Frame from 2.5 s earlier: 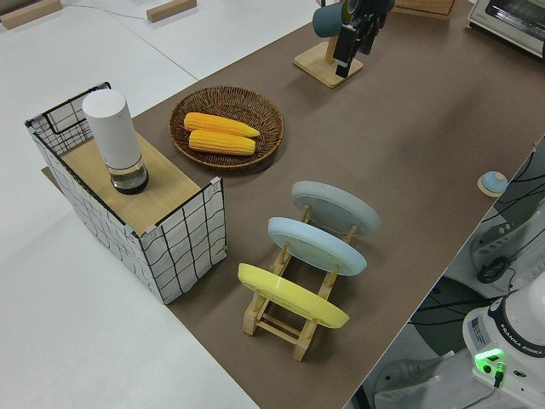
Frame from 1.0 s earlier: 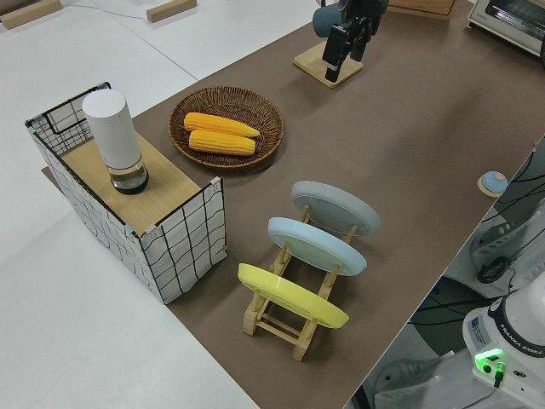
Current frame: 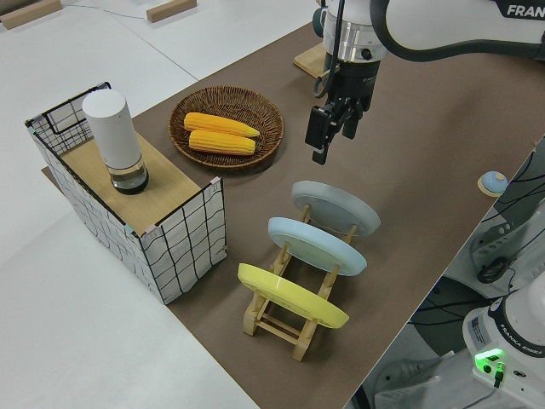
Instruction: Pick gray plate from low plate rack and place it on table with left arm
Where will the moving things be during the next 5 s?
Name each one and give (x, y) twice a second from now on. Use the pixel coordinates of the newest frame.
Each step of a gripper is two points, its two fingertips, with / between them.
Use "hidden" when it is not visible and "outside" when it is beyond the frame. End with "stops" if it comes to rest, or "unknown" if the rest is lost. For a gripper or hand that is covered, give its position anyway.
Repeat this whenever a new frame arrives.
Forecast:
gray plate: (336, 209) (336, 209) (336, 209) (337, 210) (338, 210) (338, 210) (343, 195) (349, 178) (355, 162) (369, 134) (378, 122)
black robot gripper: (318, 163)/(348, 137) (315, 189)/(342, 162) (315, 205)/(337, 180) (319, 205)/(332, 190) (324, 205)/(327, 200) (324, 205)/(328, 200) (329, 190)/(332, 185) (333, 174)/(336, 169) (337, 158)/(341, 153) (356, 130)/(359, 125) (369, 118)/(370, 113)

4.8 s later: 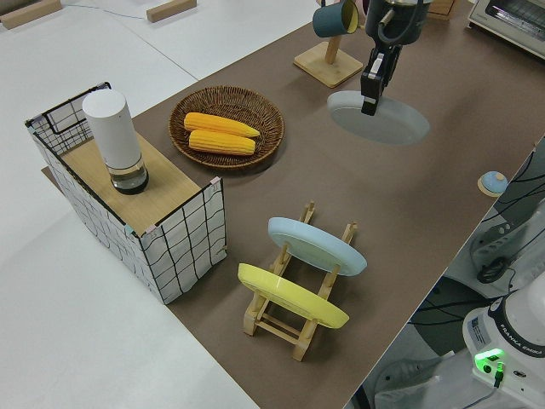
gray plate: (378, 118) (379, 128) (380, 138) (378, 148) (374, 158) (367, 170) (359, 181) stops
black robot gripper: (368, 113)/(370, 108) (370, 125)/(371, 120) (371, 137)/(373, 132) (370, 148)/(372, 143) (367, 159)/(369, 154) (365, 163)/(371, 146) (363, 166)/(373, 137) (352, 136)/(365, 107) (339, 101)/(354, 74) (327, 74)/(345, 49) (321, 79)/(341, 55)

